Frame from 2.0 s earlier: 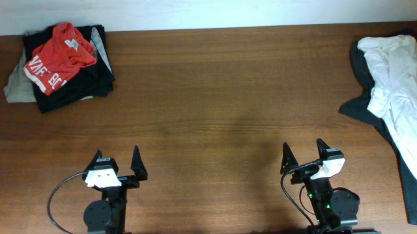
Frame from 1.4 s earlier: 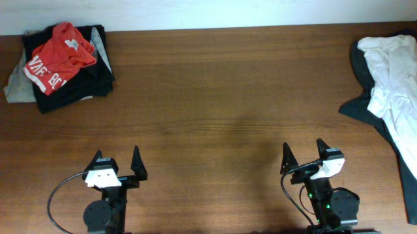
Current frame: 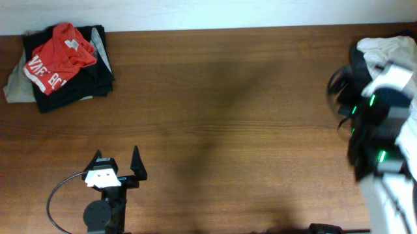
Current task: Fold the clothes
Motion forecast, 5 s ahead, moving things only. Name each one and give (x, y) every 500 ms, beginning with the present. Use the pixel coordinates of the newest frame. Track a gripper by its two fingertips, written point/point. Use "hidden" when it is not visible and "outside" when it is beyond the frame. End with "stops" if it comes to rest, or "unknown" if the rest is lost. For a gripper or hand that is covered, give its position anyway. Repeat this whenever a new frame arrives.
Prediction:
white t-shirt: (399, 94) (399, 94) (399, 94) (399, 94) (399, 94) (397, 93) (359, 110) (257, 124) stops
robot's left gripper: (101, 151)/(135, 147) (101, 152)/(135, 148) (101, 152)/(135, 148) (101, 152)/(135, 148) (101, 152)/(135, 148) (101, 152)/(135, 148) (101, 152)/(135, 148) (101, 152)/(135, 148) (101, 152)/(135, 148) (101, 152)/(135, 148) (107, 134)/(144, 138)
robot's right gripper: (350, 66)/(387, 81) (379, 89)/(408, 104) (374, 104)/(390, 114) (372, 105)/(387, 115) (378, 107)/(383, 111) (396, 92)/(396, 92) (246, 43)/(247, 43) (168, 102)/(191, 95) (263, 90)/(291, 99) (269, 98)/(297, 107) (269, 98)/(298, 107)

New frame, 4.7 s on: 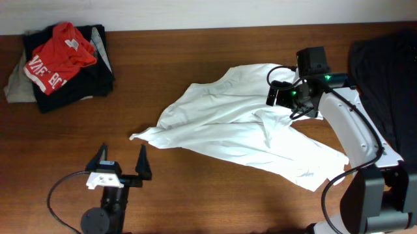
white t-shirt: (257, 124) (257, 124) (257, 124) (257, 124) (257, 124) (257, 124) (257, 124) (257, 123) (257, 123) (254, 121) (246, 116)
robot's left gripper: (107, 144)/(142, 146) (121, 111)/(154, 119) (137, 118)/(167, 122) (140, 149)/(161, 146) (144, 144)/(161, 142) (155, 142)/(155, 142) (155, 142)/(155, 142) (157, 141)/(157, 141) (157, 140)/(157, 140) (157, 141)/(157, 141) (124, 95)/(124, 95)
robot's right gripper: (269, 98)/(297, 107) (269, 98)/(298, 107) (268, 100)/(296, 109) (268, 99)/(296, 108) (268, 99)/(296, 108) (269, 100)/(296, 109) (314, 130)/(346, 149) (299, 168)/(319, 180) (299, 171)/(311, 180) (309, 166)/(309, 166) (364, 95)/(364, 95)

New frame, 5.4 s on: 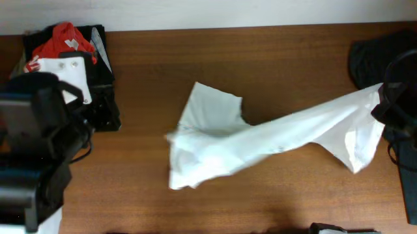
white t-shirt: (267, 135) (271, 141) (272, 142) (272, 142) (272, 142) (272, 142) (270, 137) (265, 128) (257, 121) (245, 110) (239, 90)
robot's left gripper: (109, 93)/(114, 93) (178, 123)/(190, 124) (206, 145)/(225, 149) (204, 145)/(221, 148) (208, 143)/(222, 145) (217, 146)/(217, 146) (209, 125)/(209, 125) (175, 92)/(175, 92) (170, 80)/(170, 80) (108, 58)/(108, 58) (115, 26)/(115, 26)
robot's right gripper: (382, 88)/(382, 88) (369, 77)/(370, 77) (370, 78)/(370, 78) (369, 80)/(370, 80) (369, 81)/(369, 81) (369, 82)/(369, 82) (368, 84)/(368, 84) (367, 87)/(367, 87) (364, 76)/(364, 76) (361, 62)/(362, 62) (350, 22)/(350, 22)

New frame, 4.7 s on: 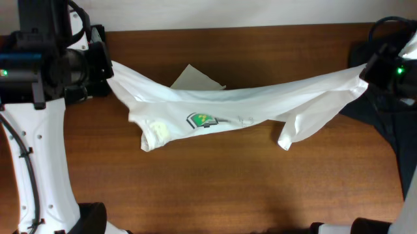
white t-shirt: (240, 105) (239, 80) (238, 62) (244, 82) (254, 70) (241, 38) (247, 90) (256, 114) (251, 133) stops
robot's left gripper: (104, 69)/(104, 69) outside (116, 59)/(116, 59) (94, 58)/(94, 58) outside (96, 20)/(96, 20) (112, 79)/(112, 79) (121, 144)/(121, 144) (134, 161)/(147, 159) (166, 122)/(168, 122) (164, 128)/(164, 128)
robot's right gripper: (370, 68)/(370, 68) outside (349, 55)/(349, 55) (390, 64)/(390, 64) outside (387, 39)/(387, 39) (379, 110)/(379, 110) (389, 143)/(389, 144) (363, 142)/(390, 168) (341, 134)/(368, 155) (338, 133)/(364, 153)

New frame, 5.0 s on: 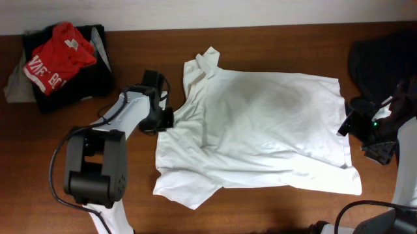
white t-shirt: (250, 133) (242, 130) (240, 130) (240, 130) (240, 130) (240, 130) (240, 130) (240, 130) (239, 130) (240, 131) (243, 132)
robot's left gripper: (164, 128)/(164, 128) (129, 143)/(129, 143) (167, 93)/(167, 93) (176, 97)/(176, 97) (176, 105)/(176, 105) (175, 106)/(175, 106) (174, 106)/(174, 106) (169, 109)/(169, 109) (155, 107)/(155, 107) (144, 102)/(144, 102) (119, 89)/(123, 89)
robot's right gripper: (338, 133)/(364, 153) (338, 132)/(365, 152) (338, 115)/(356, 128) (302, 112)/(312, 119) (307, 114)/(308, 115) (299, 109)/(300, 109) (297, 110)/(297, 111) (296, 111)/(297, 111) (299, 120)/(299, 120) (304, 122)/(305, 122) (323, 86)/(345, 98)

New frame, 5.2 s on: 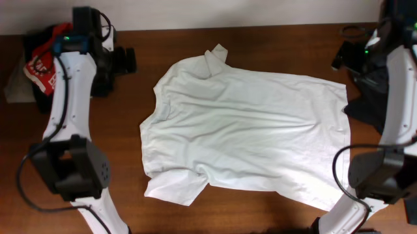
robot's left gripper: (105, 74)/(136, 68) (95, 89)/(130, 80) (120, 129)/(157, 126) (124, 166)/(159, 161) (146, 195)/(170, 191) (147, 191)/(167, 187) (143, 182)/(163, 179) (155, 179)/(155, 179) (157, 169)/(157, 169) stops
robot's right gripper: (334, 68)/(366, 84) (348, 105)/(385, 128) (318, 133)/(347, 153) (318, 128)/(347, 147) (314, 130)/(342, 150) (315, 137)/(345, 156) (316, 137)/(346, 156) (328, 141)/(357, 163) (330, 171)/(347, 202) (324, 186)/(332, 219) (334, 191)/(339, 223)

